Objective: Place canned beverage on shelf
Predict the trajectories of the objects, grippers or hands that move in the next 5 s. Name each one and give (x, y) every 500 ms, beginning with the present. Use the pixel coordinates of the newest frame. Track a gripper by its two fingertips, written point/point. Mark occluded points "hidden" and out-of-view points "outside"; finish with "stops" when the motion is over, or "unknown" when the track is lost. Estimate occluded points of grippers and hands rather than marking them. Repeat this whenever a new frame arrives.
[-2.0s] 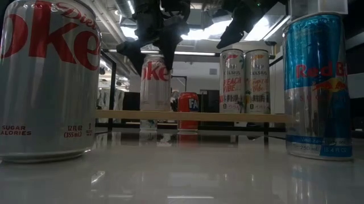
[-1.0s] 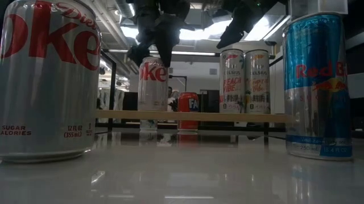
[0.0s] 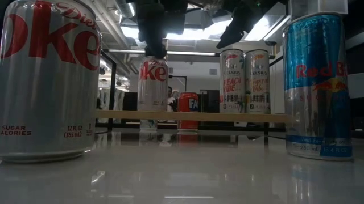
silver Diet Coke can: (153, 84) (153, 84) (154, 84) (154, 84) (154, 84) (150, 84) (143, 85) (139, 85) (136, 85) (131, 84) (126, 87)
robot's left gripper: (161, 75)/(160, 61) (155, 76)/(148, 63) (156, 75)/(147, 64) (160, 74)/(152, 63) (160, 83)/(151, 75) (155, 82)/(151, 76) (139, 83)/(139, 79) (134, 84)/(138, 80) (133, 82)/(139, 78) (126, 83)/(131, 79) (124, 87)/(129, 83)

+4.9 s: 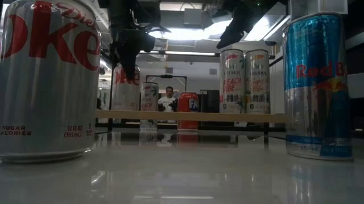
robot's left gripper: (124, 86)/(129, 82) (124, 87)/(129, 83) (123, 88)/(129, 84) (122, 89)/(130, 84) (122, 88)/(131, 84) (127, 84)/(136, 78) (147, 60)/(155, 56) (152, 55)/(160, 53) (151, 63)/(162, 60) (152, 78)/(163, 75) (147, 86)/(158, 84)

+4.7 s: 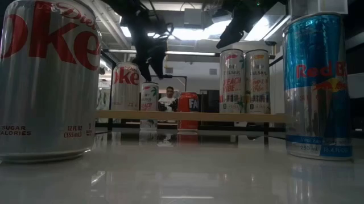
white Celsius Peach Vibe can: (149, 106) (149, 106) (149, 106) (149, 106) (149, 106) (153, 94) (167, 70) (185, 56) (201, 52) (210, 69) (211, 73)
robot's left gripper: (150, 82)/(161, 79) (145, 86)/(156, 84) (144, 96)/(155, 95) (145, 95)/(156, 95) (147, 95)/(155, 95) (151, 83)/(159, 82) (162, 57)/(171, 53) (173, 42)/(186, 34) (194, 43)/(211, 31) (201, 59)/(218, 50) (201, 61)/(217, 53)
robot's right gripper: (220, 39)/(216, 48) (220, 39)/(216, 48) (220, 39)/(216, 48) (220, 39)/(216, 48) (232, 32)/(228, 41) (251, 12)/(241, 25) (256, 10)/(245, 24) (257, 18)/(249, 28) (250, 30)/(243, 40) stops

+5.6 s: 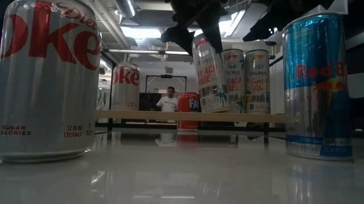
robot's left gripper: (201, 61)/(217, 53) (200, 62)/(219, 52) (201, 61)/(222, 50) (207, 59)/(228, 45) (205, 43)/(223, 28) (187, 37)/(197, 28) (175, 52)/(179, 47) (166, 60)/(169, 57) (161, 78)/(164, 76) (166, 78)/(168, 75) (167, 77)/(169, 74)
robot's right gripper: (249, 32)/(242, 41) (249, 32)/(242, 41) (249, 31)/(242, 41) (249, 32)/(242, 41) (250, 31)/(242, 41) (246, 14)/(239, 32) outside/(220, 9) (207, 3)/(207, 23) (209, 17)/(208, 37) (208, 37)/(209, 51) (209, 41)/(210, 51)

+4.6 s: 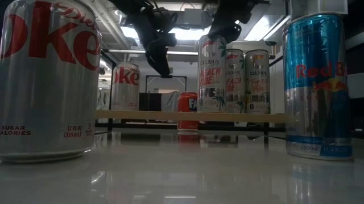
white Celsius Peach Vibe can: (212, 73) (212, 73) (217, 73) (231, 73) (237, 73) stops
robot's right gripper: (209, 38)/(209, 52) (209, 42)/(210, 51) (213, 42)/(213, 52) (234, 42)/(230, 51) (236, 44)/(230, 52) (240, 45)/(234, 53) (239, 45)/(233, 53) (239, 45)/(233, 53) (239, 45)/(233, 53) (237, 43)/(231, 52) (239, 40)/(230, 54)

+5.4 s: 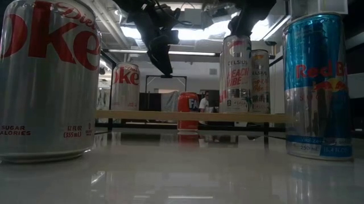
robot's left gripper: (169, 76)/(171, 73) (169, 76)/(171, 73) (169, 76)/(171, 73) (169, 76)/(171, 73) (169, 76)/(171, 73) (169, 76)/(171, 73) (178, 72)/(180, 68) (192, 62)/(200, 56) (190, 75)/(199, 71) (185, 76)/(196, 74) (187, 78)/(196, 75)
robot's right gripper: (236, 37)/(227, 52) (225, 29)/(218, 46) (217, 9)/(209, 36) outside/(224, 31) (253, 21)/(240, 49) (255, 32)/(244, 54) outside/(246, 27) outside/(249, 16) (266, 6)/(257, 21) stops

